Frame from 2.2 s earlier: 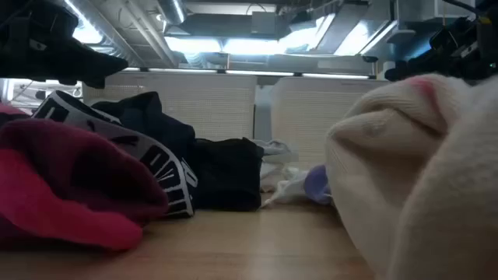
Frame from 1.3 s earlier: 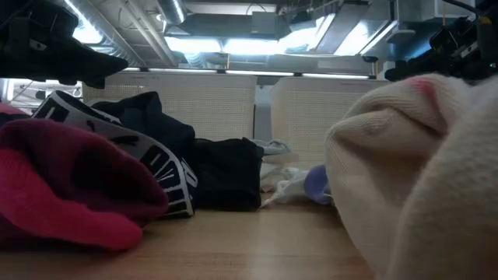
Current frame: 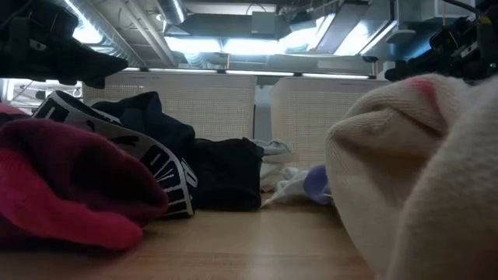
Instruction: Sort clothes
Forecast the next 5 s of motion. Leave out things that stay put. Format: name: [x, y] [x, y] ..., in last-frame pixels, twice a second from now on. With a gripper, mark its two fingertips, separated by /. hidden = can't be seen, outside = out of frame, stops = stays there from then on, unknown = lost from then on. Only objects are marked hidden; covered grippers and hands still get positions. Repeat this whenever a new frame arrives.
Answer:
robot's left gripper: [126, 66]/[126, 66] [126, 66]/[126, 66] [127, 58]/[127, 58] [124, 34]/[124, 34] [119, 1]/[119, 1] [159, 3]/[159, 3] [185, 21]/[185, 21] [219, 47]/[219, 47] [244, 59]/[245, 56] [247, 98]/[251, 98] [239, 124]/[244, 124]
robot's right gripper: [384, 79]/[384, 79] [384, 79]/[384, 79] [384, 79]/[384, 79] [384, 79]/[384, 79] [384, 71]/[384, 71] [394, 21]/[394, 21] outside outside outside outside outside

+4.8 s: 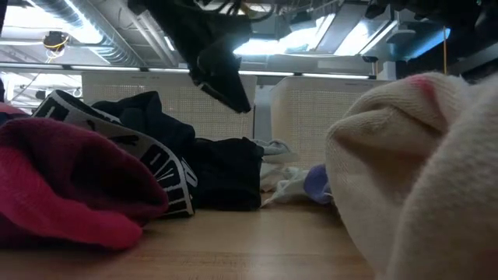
light gray garment: [257, 152] [257, 152] [257, 152] [256, 151] [253, 119] [246, 40] [200, 29] [189, 65] hidden hidden hidden
robot's left gripper: [240, 112]/[245, 112] [237, 136]/[242, 139] [236, 141]/[240, 143] [236, 143]/[237, 143] [246, 99]/[246, 99] outside outside [187, 36]/[187, 36] [180, 63]/[182, 63] [181, 60]/[189, 61] [197, 39]/[201, 31]

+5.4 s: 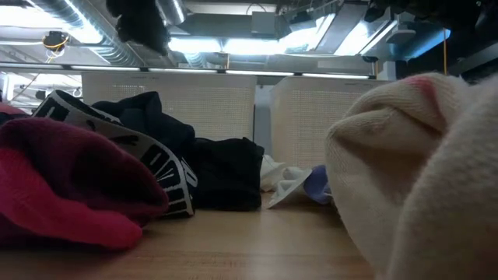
gray sock: hidden hidden hidden hidden [160, 129] [194, 70] [206, 33] [187, 65] hidden hidden hidden
robot's left gripper: [163, 58]/[166, 48] [146, 104]/[153, 98] [147, 120]/[151, 116] [148, 119]/[148, 119] [166, 95]/[166, 95] [208, 16]/[208, 16] [210, 6]/[210, 6] [191, 39]/[191, 40] [181, 53]/[189, 54] [208, 32]/[212, 23] [158, 54]/[161, 44]

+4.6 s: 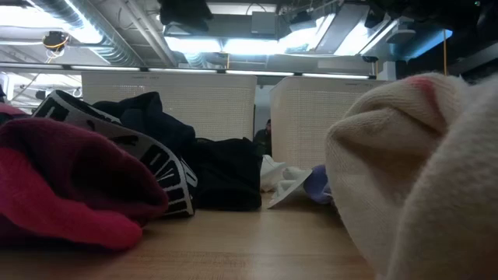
gray underwear: hidden hidden hidden hidden hidden hidden hidden [190, 26] [184, 51] [179, 67] hidden
robot's left gripper: [204, 30]/[207, 21] [146, 68]/[150, 60] [112, 115]/[119, 115] [112, 138]/[118, 139] [122, 138]/[122, 138] [138, 115]/[138, 115] [185, 38]/[185, 38] outside [186, 21]/[186, 22] [175, 39]/[179, 42] [185, 32]/[194, 35]

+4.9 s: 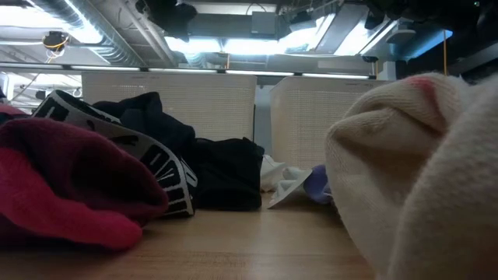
white cloth: [254, 173] [254, 173] [254, 173] [254, 173] [254, 173] [253, 174] [252, 175] [254, 173] [249, 141] [234, 98] [214, 50]
robot's left gripper: [178, 35]/[187, 39] [210, 16]/[216, 9] [223, 58]/[228, 53] [242, 112]/[248, 114] [243, 147]/[250, 148] [239, 168]/[244, 170] [240, 175]/[241, 176] [254, 150]/[254, 150] [260, 97]/[261, 97] [246, 26]/[246, 26] outside

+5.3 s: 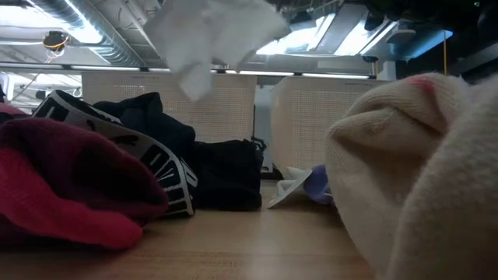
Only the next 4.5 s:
white cloth: [209, 33] [179, 33] hidden hidden hidden hidden hidden hidden hidden hidden
robot's left gripper: outside outside [189, 49]/[191, 50] [192, 42]/[200, 42] [211, 1]/outside [198, 21]/[199, 17] [190, 20]/[189, 15] [189, 23]/[189, 19] stops
robot's right gripper: outside outside outside outside outside outside outside [436, 71]/[436, 71] [472, 98]/[477, 100] [480, 132]/[487, 130]

